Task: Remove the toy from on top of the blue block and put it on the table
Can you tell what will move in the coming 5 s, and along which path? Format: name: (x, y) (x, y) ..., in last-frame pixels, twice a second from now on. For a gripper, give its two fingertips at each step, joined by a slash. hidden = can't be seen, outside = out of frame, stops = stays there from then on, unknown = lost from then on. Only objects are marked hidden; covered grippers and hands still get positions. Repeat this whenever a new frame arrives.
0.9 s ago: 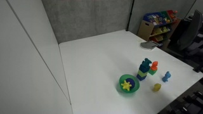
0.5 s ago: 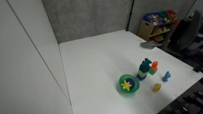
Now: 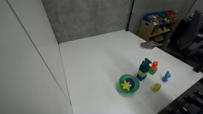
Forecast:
teal animal toy: (146, 62) (146, 62) (146, 62) (146, 62) (146, 62) (146, 62) (146, 62) (146, 62) (147, 57) (148, 50) (147, 49)
gripper: outside/(196, 42) (193, 31)/(185, 35) (177, 39)/(168, 42) (169, 43)/(160, 47) (165, 45)/(156, 49) (158, 53)/(149, 56) (154, 56)/(146, 60) (152, 61)/(146, 64) (150, 59)/(148, 60) (151, 50)/(150, 50) (150, 49)/(149, 49)

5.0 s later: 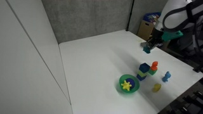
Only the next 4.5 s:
teal animal toy: (147, 49) (144, 54) (140, 60) (137, 65) (136, 67) stops
gripper: (150, 49)/(149, 49) (146, 54)/(145, 54) (141, 59)/(140, 59) (138, 64)/(137, 64) (139, 62)/(135, 63) (144, 52)/(136, 55) (153, 44)/(144, 47) (169, 36)/(159, 39) (191, 26)/(181, 30) outside/(194, 19)

